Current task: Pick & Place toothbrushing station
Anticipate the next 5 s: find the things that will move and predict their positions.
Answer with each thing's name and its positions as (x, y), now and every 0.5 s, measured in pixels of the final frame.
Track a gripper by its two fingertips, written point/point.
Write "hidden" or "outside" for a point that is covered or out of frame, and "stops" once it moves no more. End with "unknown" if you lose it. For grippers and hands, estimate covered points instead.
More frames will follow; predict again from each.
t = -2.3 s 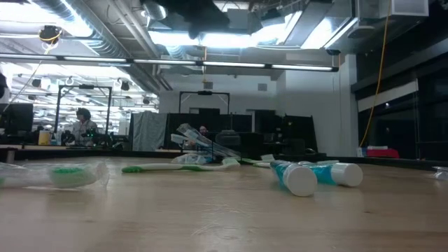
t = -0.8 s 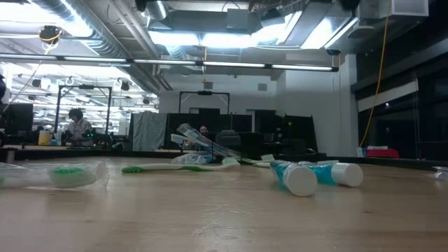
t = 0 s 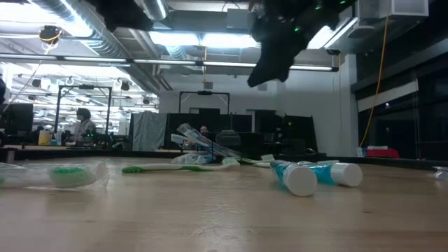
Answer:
black wire caddy: (239, 148) (239, 148) (239, 148) (236, 144) (230, 139) (224, 133) (217, 122) (221, 132) (227, 139) (230, 143) (225, 141)
blue and white toothbrush: (204, 147) (204, 147) (204, 147) (200, 145) (192, 141) (184, 138) (149, 158) (142, 166) stops
green and white toothbrush: (245, 160) (245, 160) (245, 160) (245, 153) (245, 141) (245, 130) (238, 112) (239, 121) (243, 128) (244, 132) (240, 131)
plastic-wrapped blue toothbrush: (209, 142) (209, 142) (209, 142) (207, 137) (206, 129) (204, 120) (196, 103) (200, 114) (208, 126) stops
teal and white toothbrush: (203, 158) (203, 158) (203, 158) (201, 149) (199, 132) (196, 116) (196, 95) (200, 108) (204, 118) stops
robot's left gripper: (153, 31)/(153, 27) (146, 32)/(147, 27) (145, 28)/(145, 23) (144, 26)/(144, 21) (141, 20)/(140, 15) (140, 20)/(140, 14) (142, 11)/(141, 4) (144, 3)/outside (144, 1)/outside outside outside
robot's right gripper: (250, 83)/(251, 86) (248, 116)/(249, 118) (249, 125)/(250, 127) (249, 136)/(251, 137) (251, 138)/(252, 139) (246, 113)/(246, 113) (242, 89)/(242, 89) (244, 107)/(244, 107) (246, 111)/(246, 112) (248, 117)/(248, 118) (245, 121)/(245, 124)

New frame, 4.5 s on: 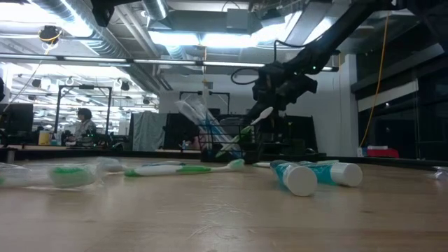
robot's left gripper: outside outside outside (142, 6)/outside (143, 55)/(144, 53) (102, 108)/(102, 103) (90, 141)/(98, 135) (106, 154)/(115, 148) (113, 115)/(115, 115) (89, 145)/(89, 145) (103, 161)/(103, 161)
robot's right gripper: (248, 117)/(248, 118) (245, 121)/(245, 124) (241, 119)/(242, 124) (236, 114)/(238, 119) (256, 57)/(257, 64) outside/(286, 6) outside outside outside outside outside

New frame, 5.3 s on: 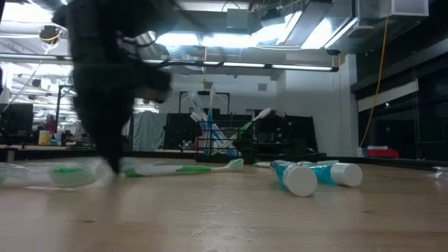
blue and white toothbrush: (148, 166) (197, 165) (209, 165) (209, 165) (209, 165) (209, 165) (208, 165) (207, 165) hidden (206, 77) (211, 100)
green and white toothbrush: (185, 169) (208, 172) stops
robot's left gripper: (119, 173)/(119, 173) (236, 147)/(236, 147) (227, 99)/(221, 93) (240, 130)/(229, 128) (250, 152)/(241, 153) (250, 156)/(241, 157) (249, 173)/(242, 174) (251, 159)/(250, 159) (235, 55)/(236, 54) (217, 50)/(219, 49) (215, 70)/(216, 69)

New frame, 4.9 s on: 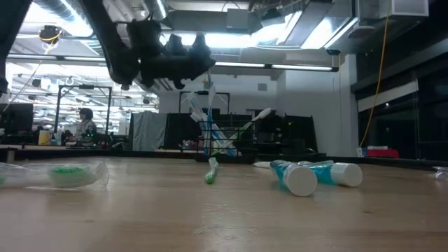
blue and white toothbrush: (211, 96) (211, 116) (210, 125) stops
teal and white toothbrush: (209, 122) (209, 122) (210, 130) (210, 134) stops
robot's left gripper: (214, 64)/(215, 63) (218, 84)/(219, 83) (204, 99)/(207, 96) (210, 82)/(215, 75) (205, 84)/(210, 79) (193, 78)/(196, 72) (193, 59)/(197, 51) (201, 58)/(206, 55) (212, 85)/(219, 79) (217, 104)/(223, 99) (218, 110)/(224, 106)

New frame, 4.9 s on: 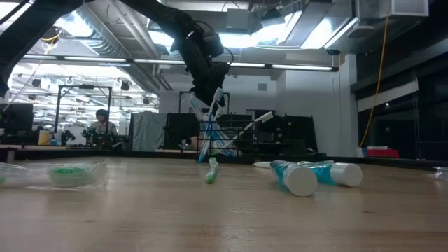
black wire caddy: (225, 142) (225, 142) (226, 141) (230, 138) (224, 140) (223, 141) (223, 140) (221, 141) (216, 141) (205, 141) (205, 141)
blue and white toothbrush: (209, 126) (209, 126) (204, 121) (211, 114) (202, 121) (199, 122) (199, 122) (198, 122) (193, 123) (182, 121) (182, 121)
green and white toothbrush: (242, 133) (242, 133) (242, 133) (244, 133) (238, 134) (237, 134) (237, 134) (236, 135) (231, 135) (223, 134) (222, 134)
plastic-wrapped blue toothbrush: (211, 127) (211, 127) (213, 126) (218, 122) (210, 126) (208, 127) (208, 126) (207, 126) (201, 126) (191, 125) (190, 125)
teal and white toothbrush: (210, 134) (210, 134) (206, 135) (211, 127) (204, 134) (202, 136) (202, 135) (200, 136) (195, 137) (185, 137) (185, 137)
robot's left gripper: (218, 110)/(224, 106) (220, 109)/(223, 106) (224, 112)/(224, 112) (226, 104)/(227, 104) (218, 108)/(218, 108) (220, 112)/(221, 112) (215, 114)/(215, 114) (217, 111)/(217, 111) (210, 115)/(210, 115) (200, 112)/(200, 112) (200, 116)/(200, 116)

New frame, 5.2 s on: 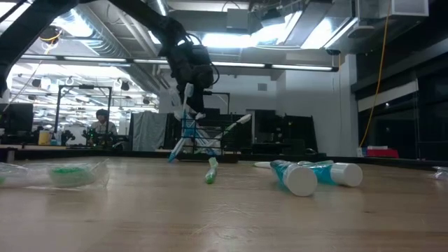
black wire caddy: (206, 141) (204, 141) (195, 139) (187, 138) (185, 138) (199, 134) (195, 139) stops
blue and white toothbrush: (183, 120) (181, 121) (171, 120) (161, 117) (160, 115) (187, 109) (177, 117) (171, 121) stops
green and white toothbrush: (223, 134) (221, 133) (211, 132) (203, 131) (201, 131) (218, 130) (210, 131) stops
plastic-wrapped blue toothbrush: (191, 125) (190, 125) (180, 123) (169, 121) (169, 120) (190, 117) (180, 122) (175, 123) stops
teal and white toothbrush: (186, 137) (183, 137) (171, 137) (159, 137) (157, 137) (173, 128) (170, 133) stops
robot's left gripper: (202, 115)/(202, 115) (202, 115)/(202, 115) (188, 115)/(188, 115) (184, 113)/(184, 113) (179, 109)/(179, 109) (201, 104)/(201, 104) (205, 99)/(205, 99) (194, 105)/(195, 105) (189, 113)/(194, 111) (191, 113)/(192, 113) (198, 109)/(198, 109)

